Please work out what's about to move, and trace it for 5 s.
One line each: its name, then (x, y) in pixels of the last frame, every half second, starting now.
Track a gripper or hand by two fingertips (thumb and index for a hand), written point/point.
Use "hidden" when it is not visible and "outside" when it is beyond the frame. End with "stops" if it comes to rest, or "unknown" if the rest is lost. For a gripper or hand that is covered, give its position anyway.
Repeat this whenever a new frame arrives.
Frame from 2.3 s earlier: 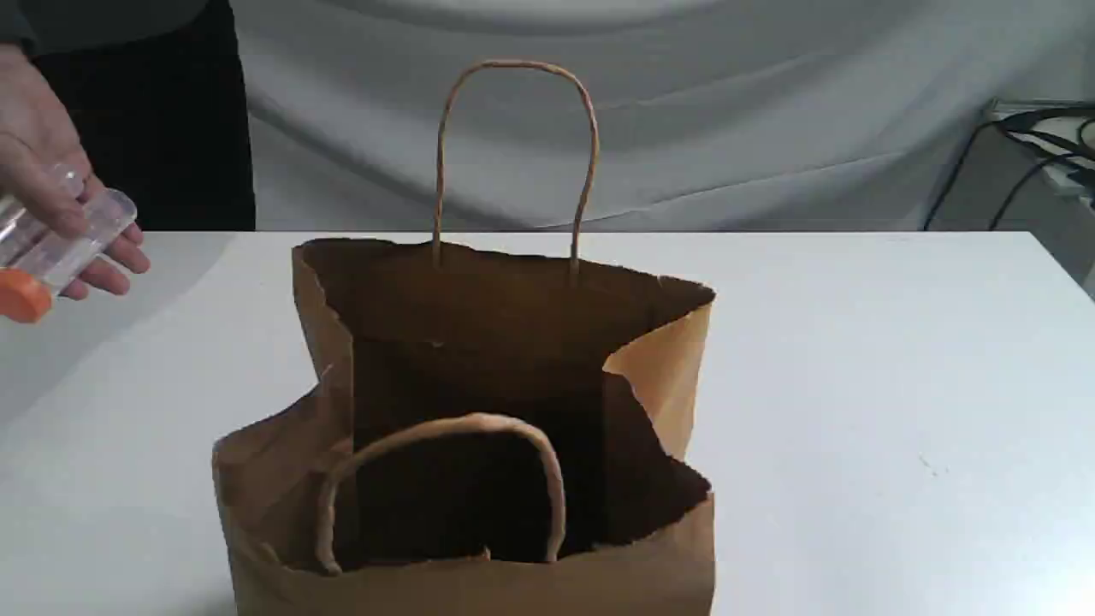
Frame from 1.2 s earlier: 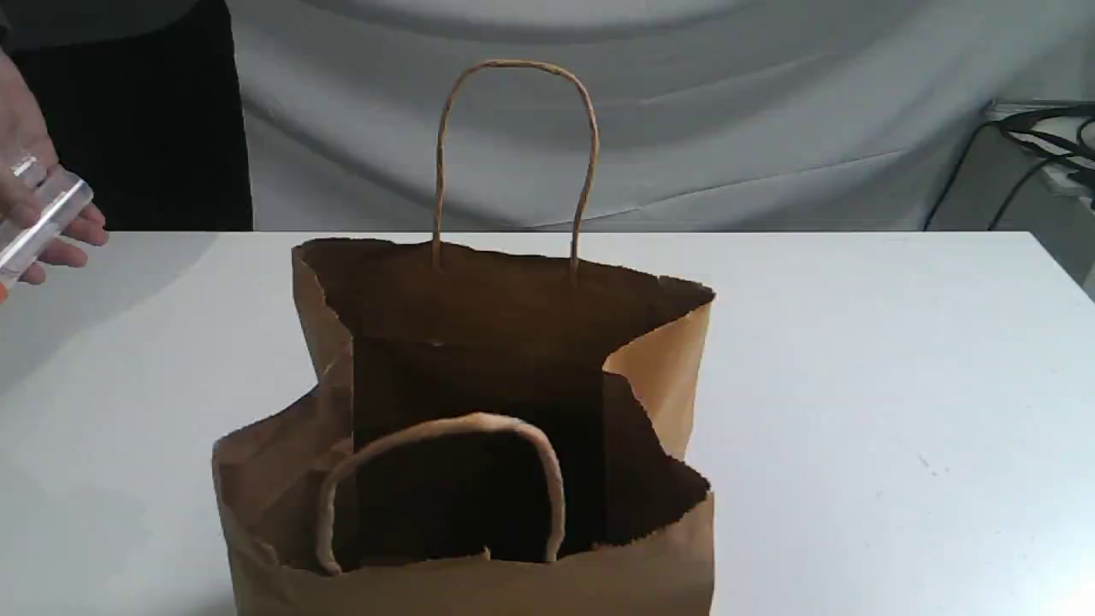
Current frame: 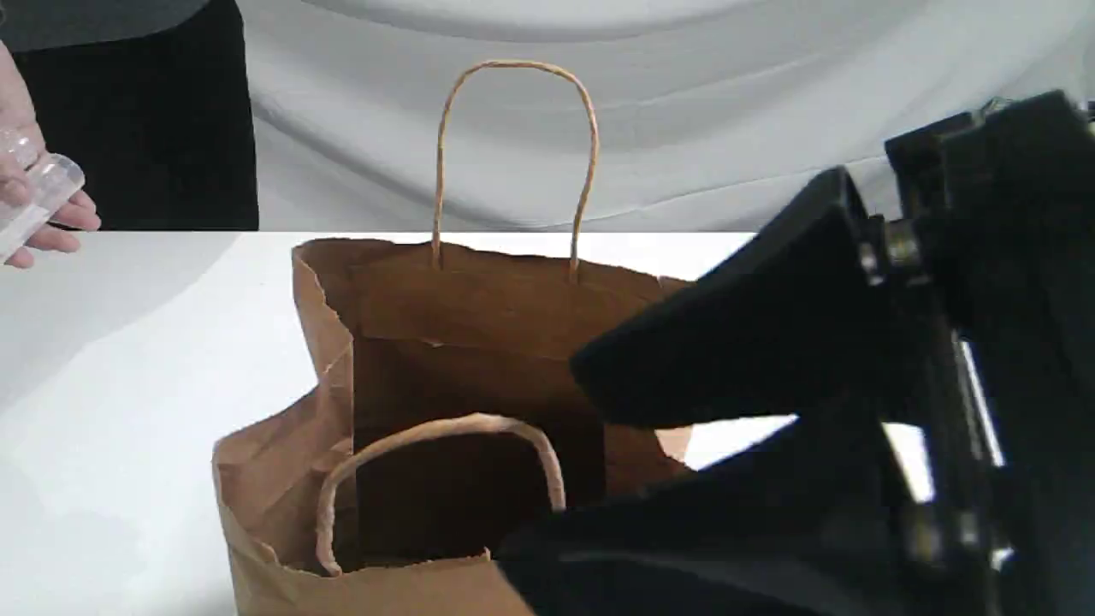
clear tube with orange cap: (20, 221) (31, 221) (33, 217) (31, 227) (31, 233) (32, 233) (37, 234) (41, 238) (44, 233) (39, 234) (47, 230)
clear tube with orange cap: (0, 171) (0, 181) (0, 176) (0, 184) (0, 188) (0, 188) (2, 190) stops
left gripper: outside outside outside outside outside outside (225, 60)/(234, 33) (380, 287)/(394, 270) (347, 241)/(364, 224) (378, 233)/(397, 212) (392, 285)/(405, 265)
right gripper: (500, 558)/(577, 364) (390, 580)/(479, 411) (429, 561)/(503, 411) (479, 495)/(529, 410) (510, 460)/(546, 413) (511, 467)/(549, 419) (511, 472)/(551, 424) (508, 484)/(547, 435) stops
human hand: (22, 197)/(94, 207) (38, 200)/(103, 209) (38, 195)/(104, 205) (35, 206)/(102, 213) (34, 212)/(100, 217) (36, 212)/(101, 217) (43, 212)/(107, 217) (48, 217)/(111, 221) (53, 212)/(113, 219) (48, 212)/(109, 217) (57, 207)/(117, 213)

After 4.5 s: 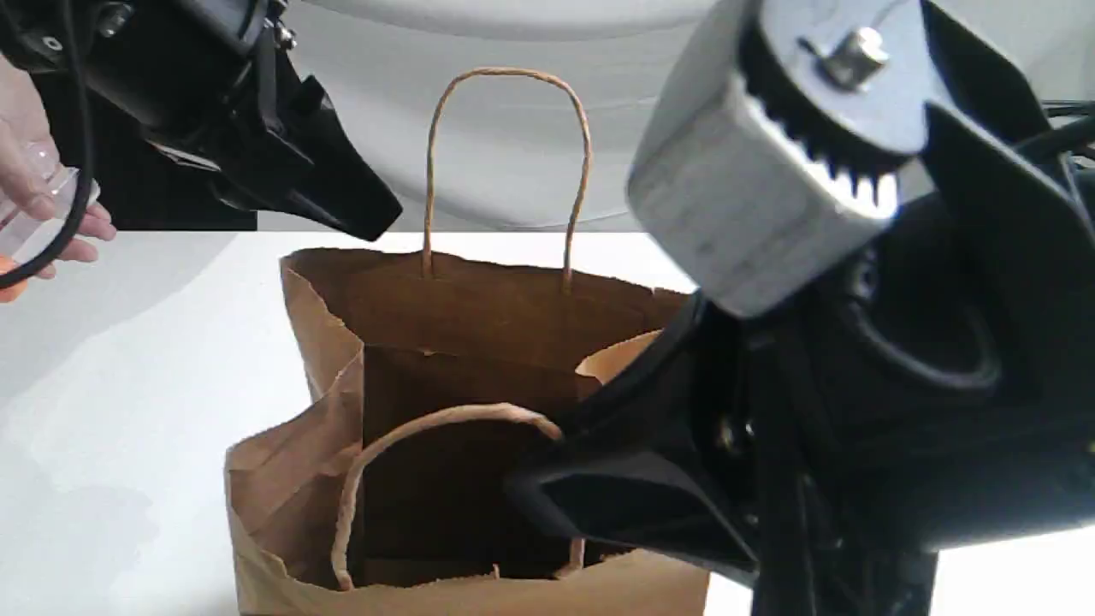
brown paper bag: (474, 484) (474, 484) (475, 482) (479, 469) (573, 406) (561, 419) (560, 412) (540, 390) (504, 323) (479, 293) (471, 305)
clear tube with orange cap: (39, 234) (47, 230) (54, 226) (57, 229) (89, 188) hidden hidden hidden hidden hidden hidden
clear tube with orange cap: (3, 195) (8, 193) (12, 192) (14, 195) (149, 207) hidden hidden hidden hidden hidden hidden
left gripper: (378, 233)/(397, 212) (392, 285)/(405, 265) (403, 324)/(410, 305) (400, 308)/(407, 289) (387, 229)/(394, 210) (381, 250)/(392, 229) (377, 253)/(387, 234) (365, 231)/(376, 211) (353, 134)/(363, 114) (348, 111)/(358, 92) (359, 134)/(368, 115)
right gripper: (510, 486)/(549, 435) (510, 486)/(549, 435) (510, 477)/(548, 427) (512, 431)/(542, 390) (561, 51)/(582, 26) (431, 26)/(455, 3) (438, 33)/(461, 8) (460, 23)/(481, 2) (469, 25)/(491, 3) (483, 130)/(512, 106) (499, 247)/(533, 223)
human hand: (48, 212)/(109, 217) (57, 207)/(117, 213) (65, 204)/(124, 209) (65, 207)/(127, 212) (99, 173)/(185, 183) outside outside outside outside outside outside

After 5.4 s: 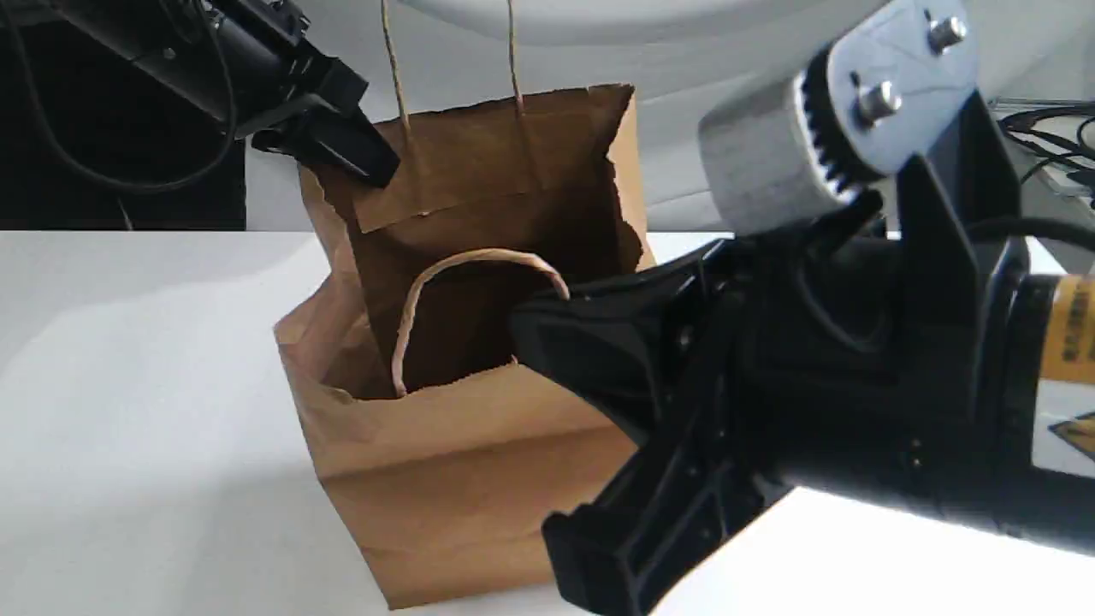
brown paper bag: (482, 351) (481, 363) (482, 389) (485, 403) stops
left gripper: (385, 180)/(394, 161) (390, 177)/(398, 158) (409, 162)/(418, 141) (403, 140)/(415, 119) (367, 123)/(379, 102) (322, 61)/(336, 38) (194, 22)/(205, 4) outside outside outside outside
right gripper: (512, 323)/(544, 303) (512, 328)/(544, 305) (513, 331)/(545, 308) (504, 344)/(554, 306) (476, 365)/(568, 293) (603, 307)/(651, 258) outside outside outside outside outside

